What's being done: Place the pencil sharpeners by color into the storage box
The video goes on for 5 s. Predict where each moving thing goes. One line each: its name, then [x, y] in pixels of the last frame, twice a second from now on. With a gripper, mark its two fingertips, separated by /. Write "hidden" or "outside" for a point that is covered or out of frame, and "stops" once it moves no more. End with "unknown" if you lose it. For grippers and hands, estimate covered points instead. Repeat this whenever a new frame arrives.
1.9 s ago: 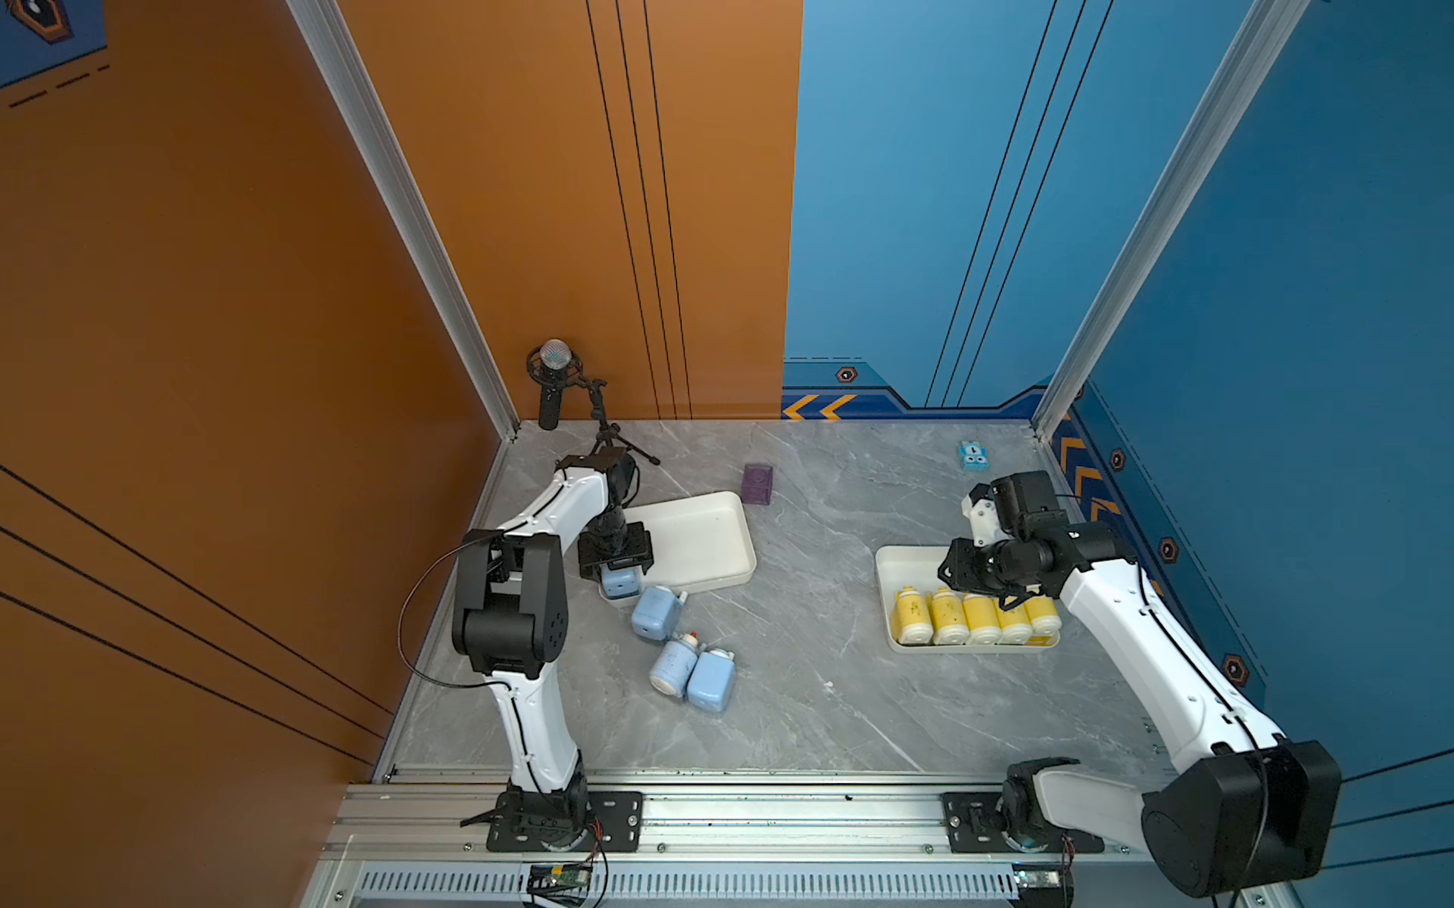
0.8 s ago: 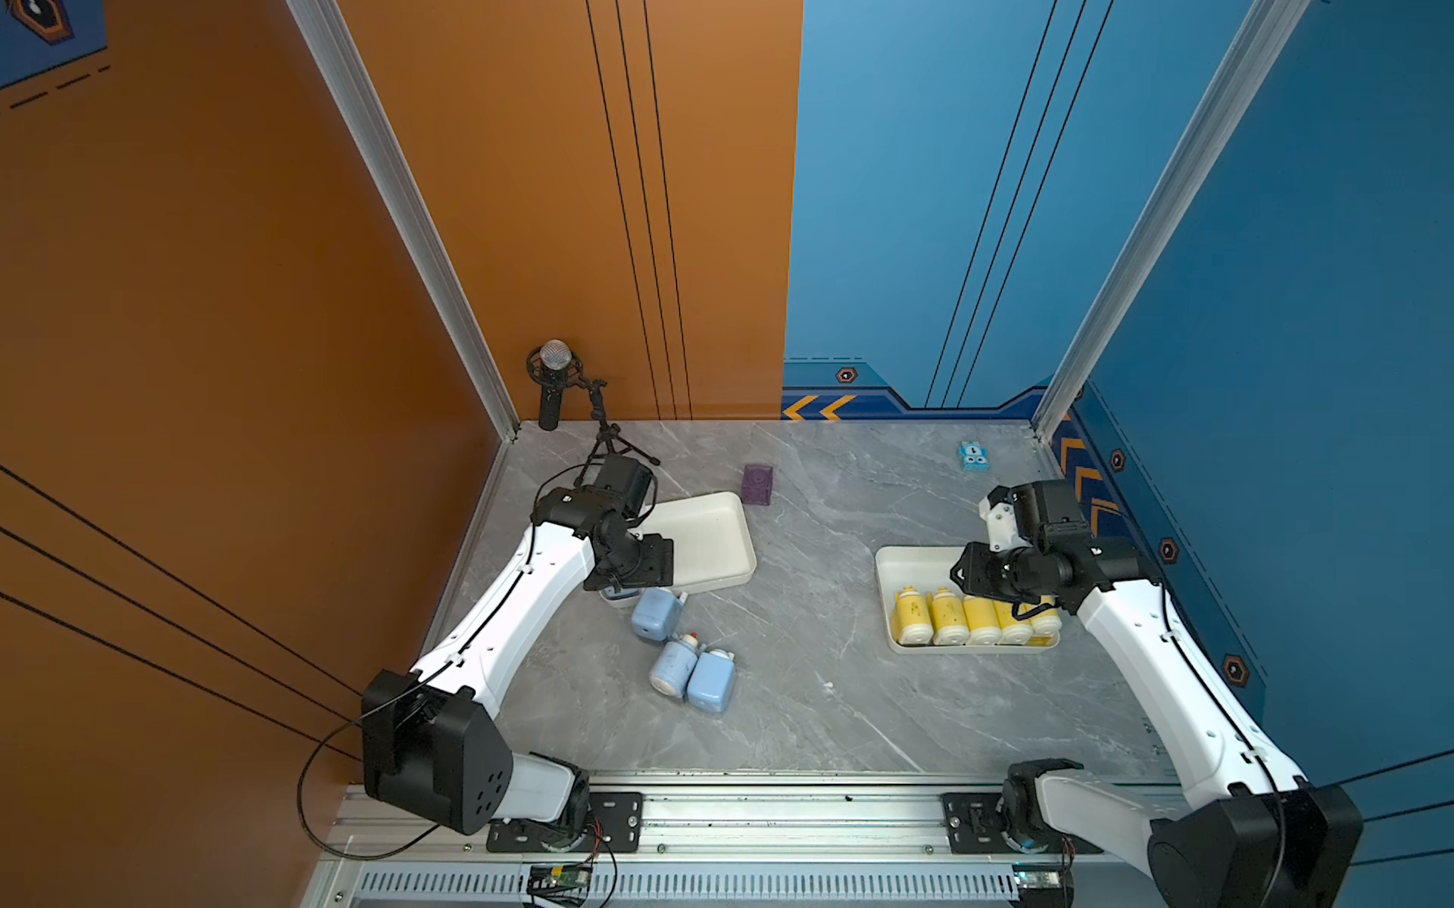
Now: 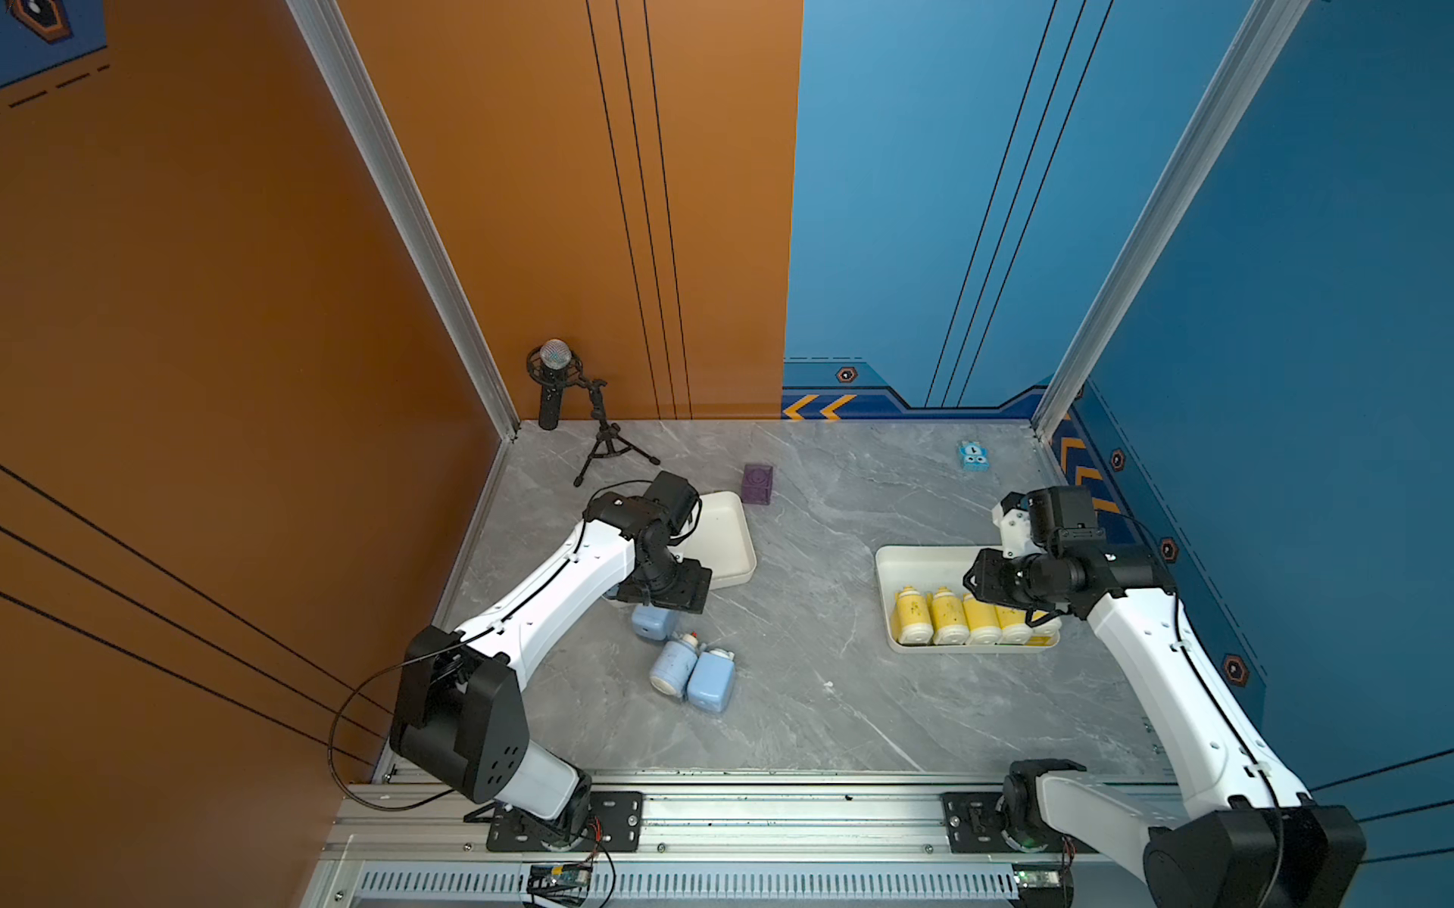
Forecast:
light blue pencil sharpener: [657, 613] [657, 613] [655, 614] [655, 614] [671, 599] [689, 566] [697, 542] [692, 537] [679, 540] [654, 558] [652, 565]
robot's left gripper: [652, 598]/[701, 606] [642, 606]/[695, 614] [635, 616]/[681, 622] [643, 614]/[674, 618] [659, 598]/[691, 599] [674, 562]/[706, 562] [683, 541]/[713, 540] [678, 535]/[708, 534] [664, 540]/[694, 539] [641, 560]/[672, 556] [637, 567]/[668, 563]

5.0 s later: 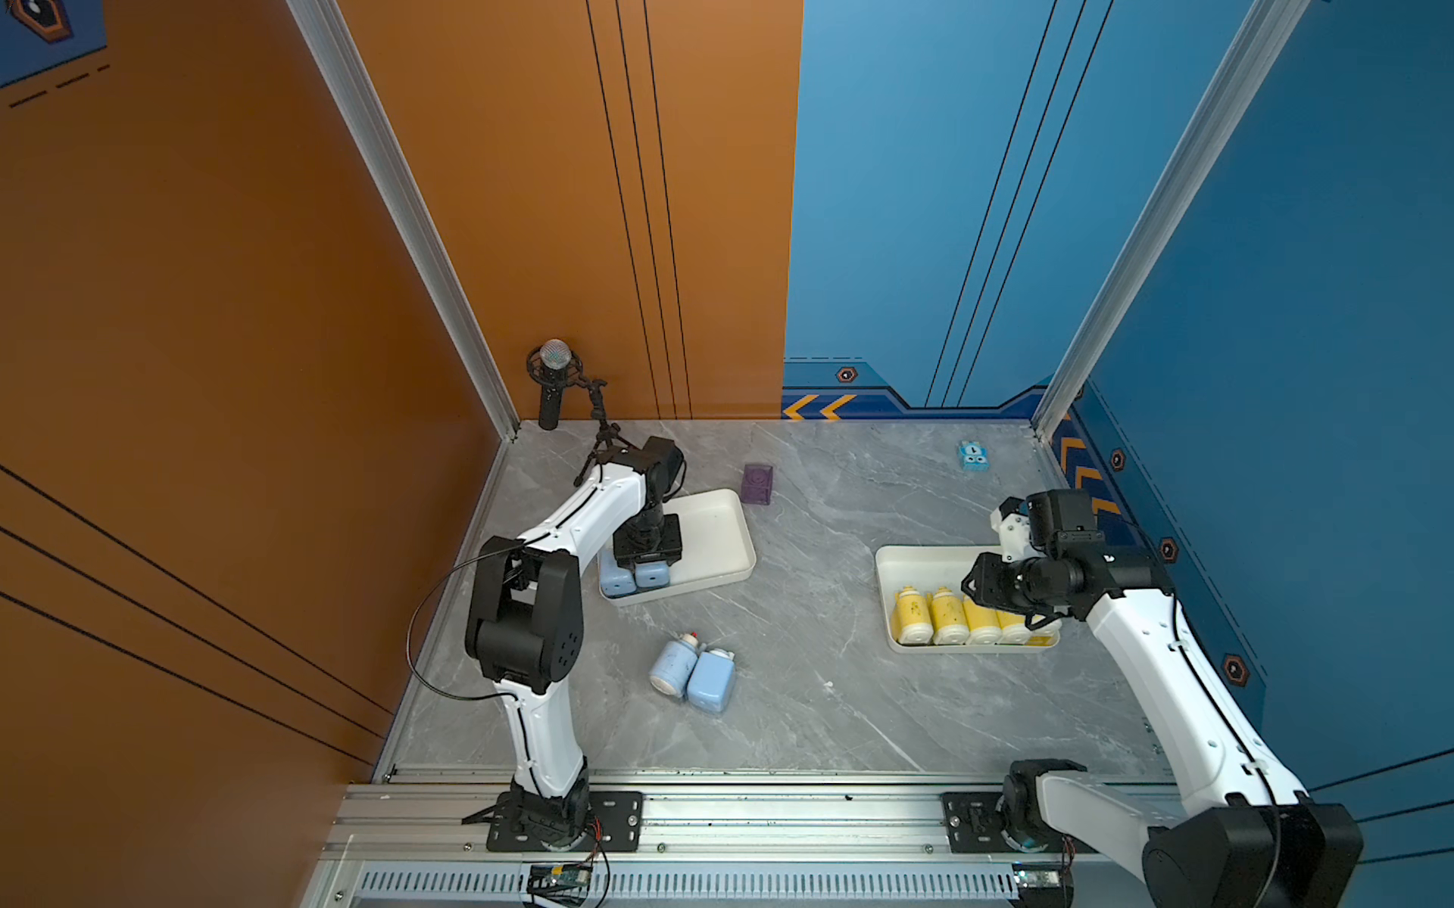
rounded blue and white sharpener: [675, 665] [675, 665] [675, 665] [675, 665] [675, 665] [675, 665] [675, 665] [675, 665] [670, 665] [671, 654] [676, 604]
robot's left gripper: [637, 567]/[668, 563] [633, 574]/[663, 569] [627, 575]/[668, 569] [626, 563]/[669, 555] [633, 568]/[681, 563] [633, 630]/[685, 637] [636, 666]/[688, 673] [637, 670]/[687, 675] [647, 668]/[689, 672] [654, 664]/[689, 667] [655, 599]/[690, 599]

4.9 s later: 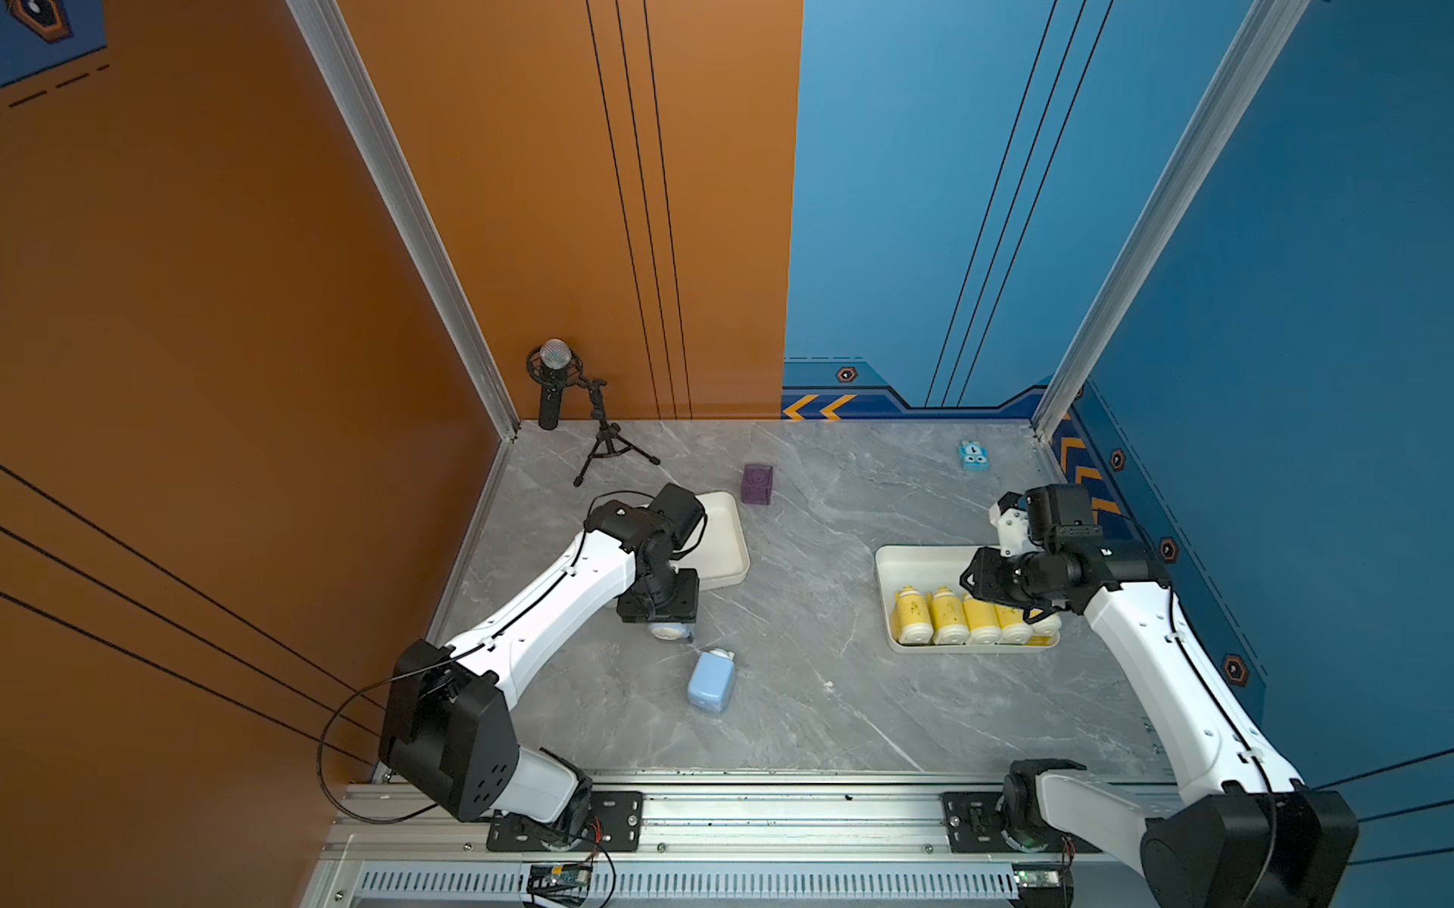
rounded blue and white sharpener: [672, 617] [688, 549] [684, 539] [682, 540] [678, 553] [675, 561] [674, 561] [670, 563] [670, 563] [670, 563] hidden
robot's left gripper: [653, 617]/[689, 617] [671, 550]/[705, 548] [669, 538]/[702, 535] [667, 545]/[699, 541] [664, 561]/[695, 556] [660, 567]/[692, 562] [657, 567]/[694, 561] [659, 569]/[703, 562] [654, 550]/[704, 541] [637, 556]/[690, 546] [662, 607]/[721, 616]

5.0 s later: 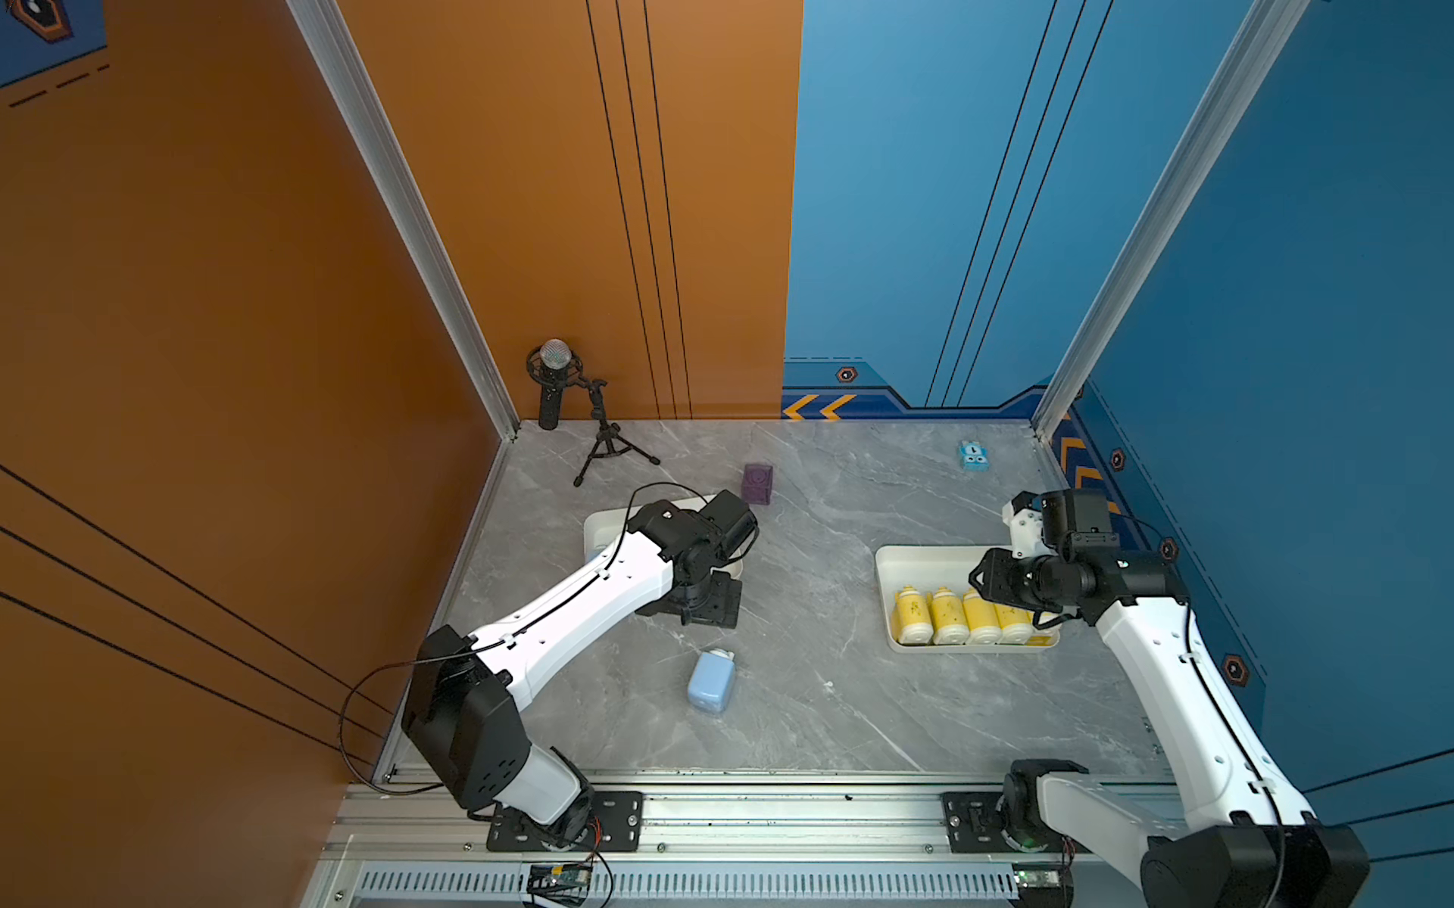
light blue pencil sharpener: [711, 681] [711, 681] [711, 681] [711, 681] [711, 681] [711, 681] [711, 681] [711, 683] [729, 611] [716, 538] [712, 537]
robot's left gripper: [662, 607]/[721, 617] [664, 626]/[726, 642] [654, 646]/[718, 659] [649, 663]/[714, 676] [639, 682]/[704, 693] [658, 680]/[720, 695] [681, 674]/[742, 688] [696, 683]/[729, 692] [712, 612]/[746, 614] [704, 539]/[736, 537] [700, 542]/[731, 540]

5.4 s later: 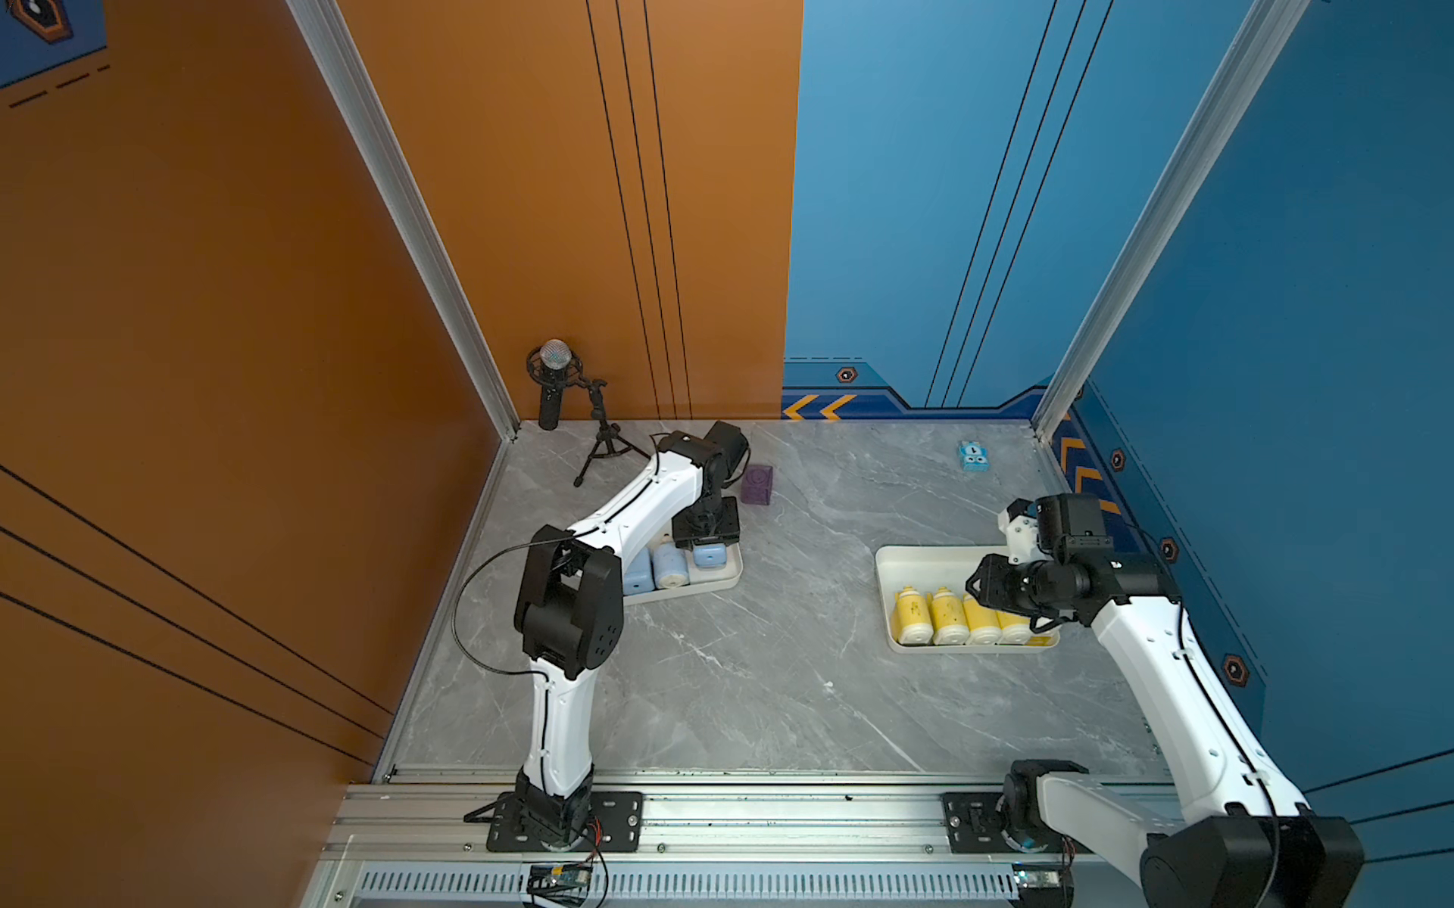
robot's left gripper: [695, 546]/[725, 543] [692, 551]/[722, 547] [691, 559]/[721, 554] [692, 566]/[722, 561] [692, 567]/[722, 561] [691, 567]/[728, 560] [688, 556]/[728, 547] [665, 531]/[719, 520] [591, 528]/[647, 511] [547, 531]/[604, 517] [535, 536]/[591, 524]
robot's right gripper: [968, 586]/[989, 591] [968, 586]/[989, 591] [967, 586]/[988, 591] [966, 586]/[987, 591] [965, 588]/[987, 593] [965, 588]/[986, 593] [965, 587]/[987, 592] [965, 587]/[987, 592] [955, 570]/[998, 582] [955, 527]/[1012, 542] [954, 523]/[1011, 536]

